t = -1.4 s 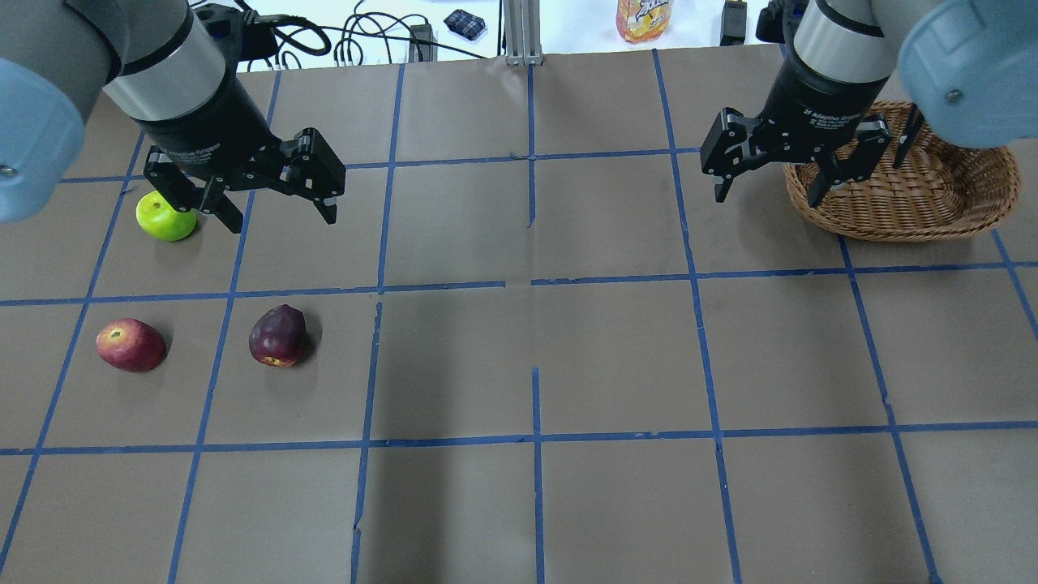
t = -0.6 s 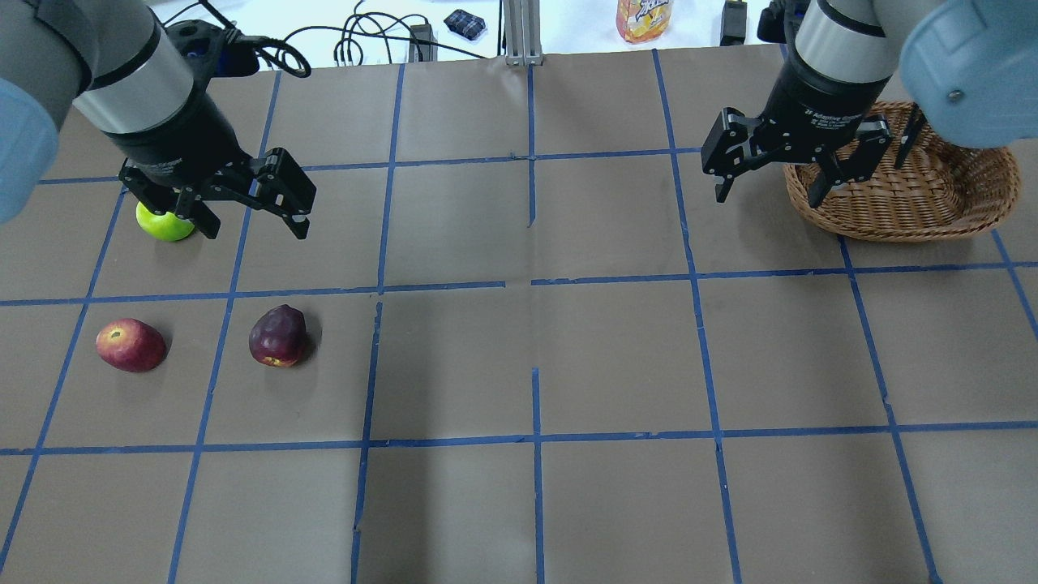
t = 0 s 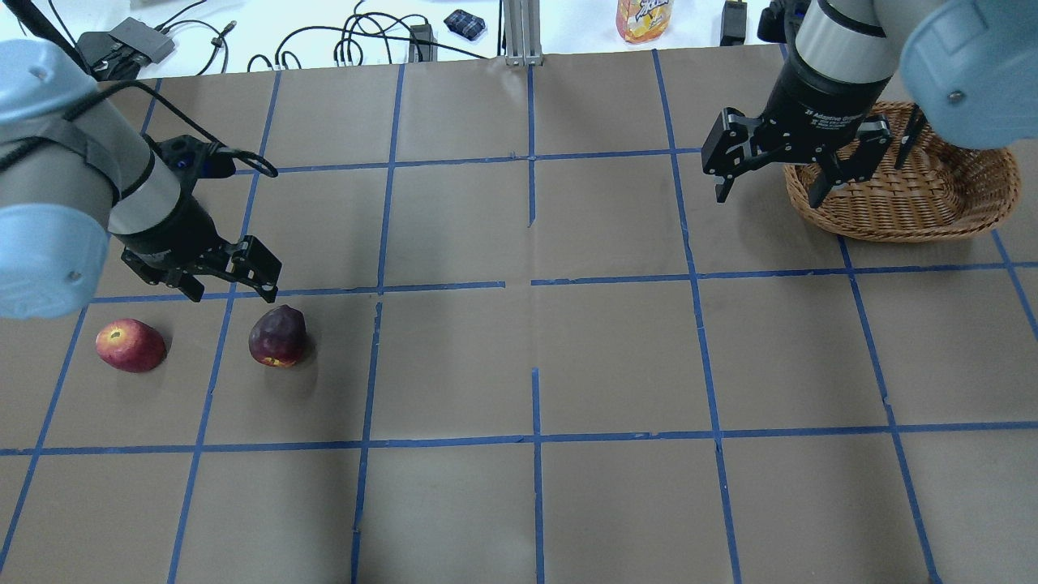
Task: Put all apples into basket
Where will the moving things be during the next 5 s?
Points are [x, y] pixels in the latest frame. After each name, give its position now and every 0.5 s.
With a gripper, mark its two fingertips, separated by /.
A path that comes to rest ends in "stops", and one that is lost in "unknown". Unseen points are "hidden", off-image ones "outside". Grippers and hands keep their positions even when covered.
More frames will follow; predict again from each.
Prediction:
dark purple apple: [279, 336] [279, 336] [279, 336] [290, 332] [370, 307] [449, 282] [508, 265] [517, 268] [525, 271] stops
robot's left gripper: [204, 294]/[271, 295] [234, 330]/[294, 332] [243, 345]/[300, 347] [252, 346]/[301, 348] [298, 308]/[347, 300] [416, 279]/[464, 264] [491, 283]/[537, 268] [501, 284]/[551, 268] [441, 234]/[500, 216] [302, 222]/[366, 211] [160, 261]/[222, 263]
robot's right gripper: [722, 197]/[807, 202] [723, 196]/[808, 201] [723, 196]/[807, 201] [723, 195]/[808, 200] [722, 195]/[807, 200] [721, 196]/[805, 201] [720, 200]/[804, 205] [724, 224]/[806, 227] [697, 210]/[774, 212] [604, 224]/[671, 219] [540, 250]/[601, 242]

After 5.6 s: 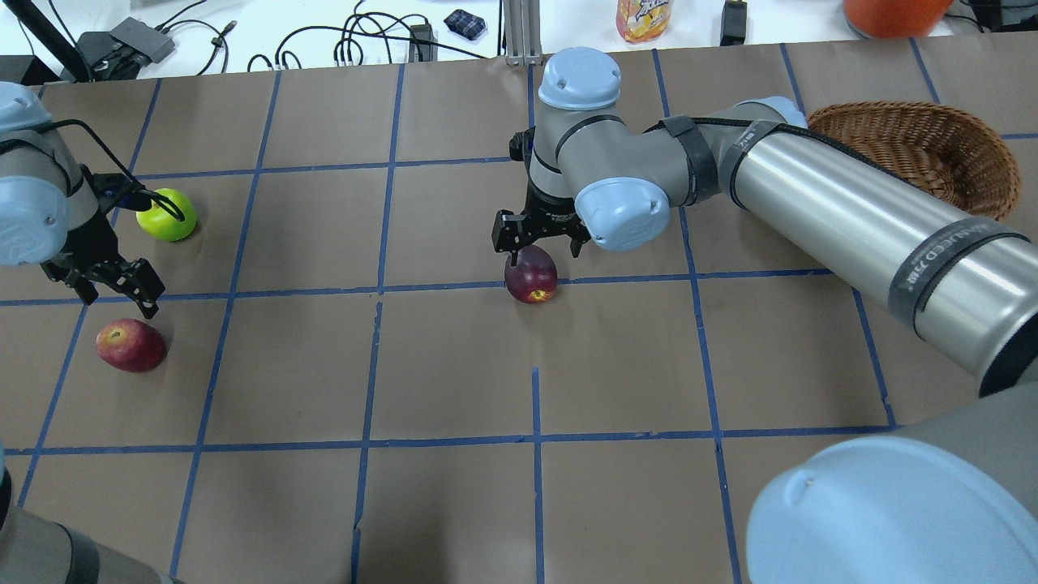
dark purple apple: [530, 273] [530, 273] [540, 264] [572, 235] [605, 206] [785, 142] [923, 151] [934, 158] [946, 164] [955, 170] hidden
red apple: [131, 344] [129, 344] [140, 339] [181, 321] [222, 303] [356, 287] [498, 277] [508, 281] [517, 284] [525, 287] [525, 287]
robot's left gripper: [95, 303]/[151, 315] [98, 333]/[150, 348] [104, 344]/[154, 355] [123, 332]/[165, 340] [203, 305]/[249, 309] [334, 291]/[382, 283] [475, 283]/[520, 272] [493, 289]/[547, 276] [407, 241]/[466, 230] [234, 188]/[296, 190] [135, 183]/[191, 191]
robot's right gripper: [515, 261]/[572, 254] [508, 267]/[563, 261] [509, 276]/[563, 271] [514, 271]/[561, 269] [579, 208]/[629, 209] [757, 139]/[811, 138] [894, 153]/[945, 146] [932, 169]/[979, 161] [927, 173]/[975, 165] [927, 162]/[983, 154] [853, 141]/[913, 136]

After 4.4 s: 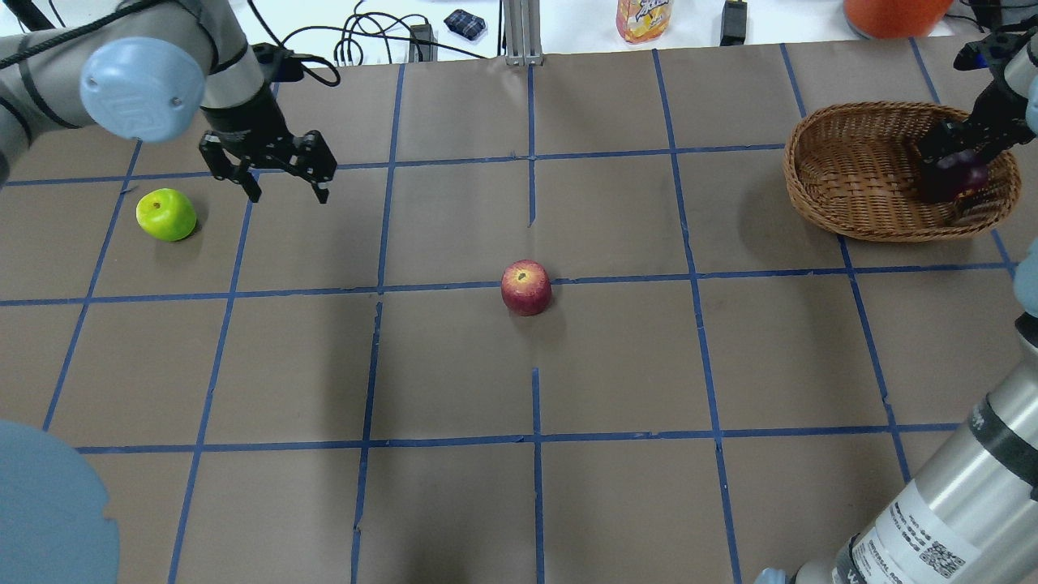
red apple: [525, 287] [525, 287] [525, 287] [525, 287] [525, 287] [525, 287] [523, 287] [537, 270] [646, 200] [810, 152] [892, 146]
green apple: [167, 214] [167, 214] [167, 214] [174, 213] [191, 210] [208, 206] [282, 214] [364, 223] [448, 254] [517, 285] [522, 284]
robot's left gripper: [256, 197]/[318, 198] [143, 179]/[200, 186] [130, 199]/[181, 208] [148, 210]/[196, 219] [155, 209]/[198, 218] [192, 206]/[236, 213] [259, 220]/[308, 221] [343, 223]/[394, 219] [430, 257]/[481, 251] [491, 287]/[542, 280] [494, 267]/[551, 255]
robot's right gripper: [926, 166]/[982, 157] [875, 143]/[935, 137] [677, 146]/[740, 152] [532, 207]/[592, 222] [505, 263]/[562, 277] [500, 274]/[555, 289] [498, 283]/[551, 297] [508, 272]/[552, 285] [618, 192]/[666, 208] [786, 150]/[841, 158] [866, 148]/[920, 148]

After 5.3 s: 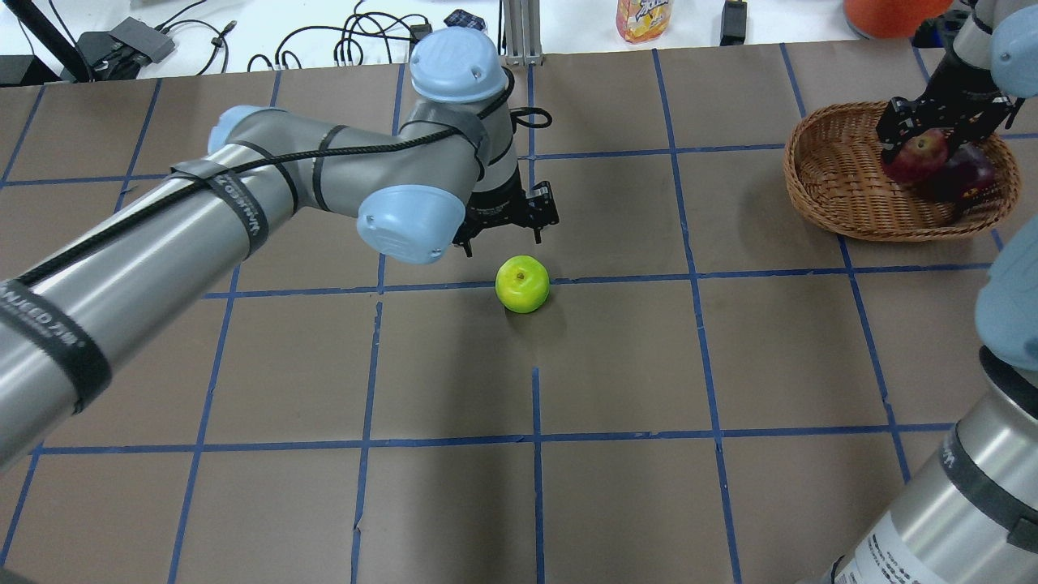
red apple: [916, 156] [906, 174] [904, 176] [902, 176] [902, 175] [902, 175] hidden [902, 175] stops
robot's left gripper: [471, 253]/[533, 241] [370, 253]/[444, 240] [269, 239]/[352, 229] [241, 226]/[327, 221] stops
robot's right gripper: [888, 158]/[940, 157] [881, 177]/[930, 177] [876, 181]/[933, 180] [878, 168]/[941, 168] [728, 147]/[794, 157] [567, 189]/[632, 203] [505, 222]/[566, 237] [492, 244]/[549, 258] [498, 269]/[555, 282] [498, 277]/[553, 290] [496, 282]/[547, 293]

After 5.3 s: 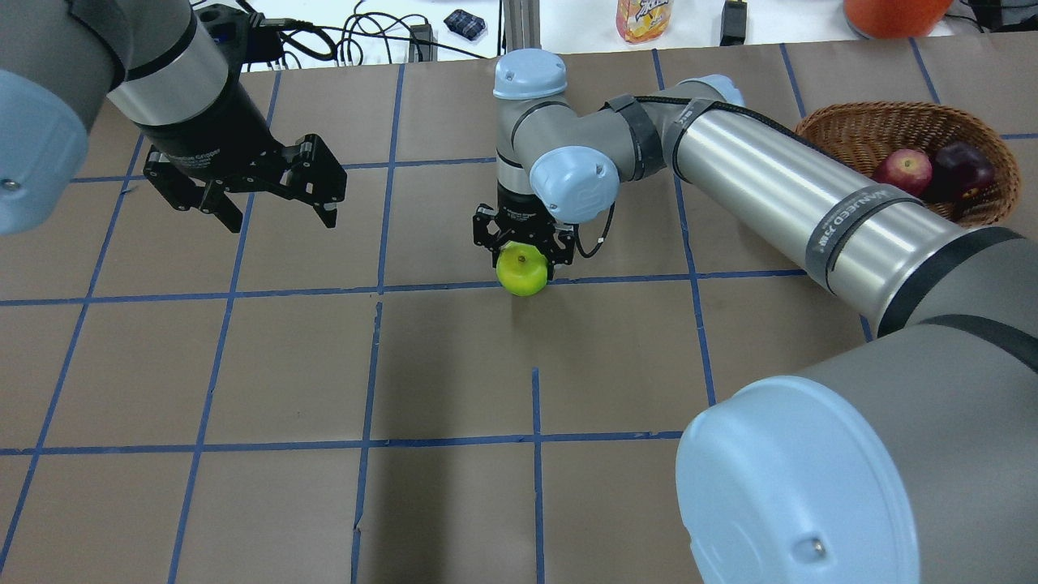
green apple: [522, 268] [615, 189] [774, 144] [855, 156] [856, 168] [850, 177] stops
robot's right gripper: [501, 266]/[550, 277] [591, 182]/[644, 195] [762, 141]/[821, 146] [829, 159]/[886, 163] [831, 172]/[885, 176] [825, 175]/[883, 179] [836, 157]/[901, 160] [837, 127]/[917, 128] [773, 164]/[864, 166] [723, 175]/[814, 180] [725, 194]/[817, 196]

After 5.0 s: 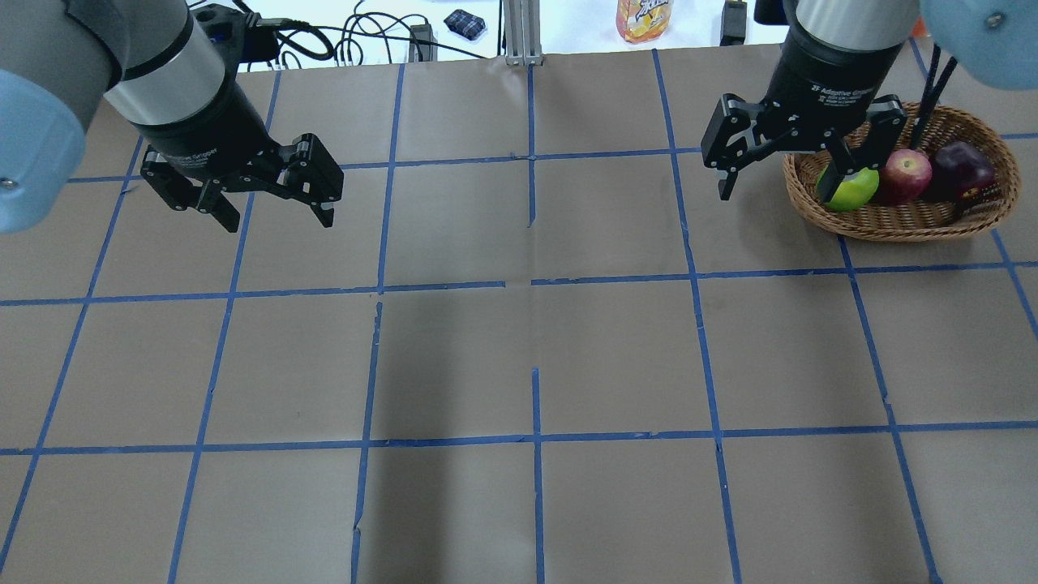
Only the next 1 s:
robot's right gripper: [725, 194]/[817, 196] [737, 214]/[829, 214] [741, 213]/[834, 214]

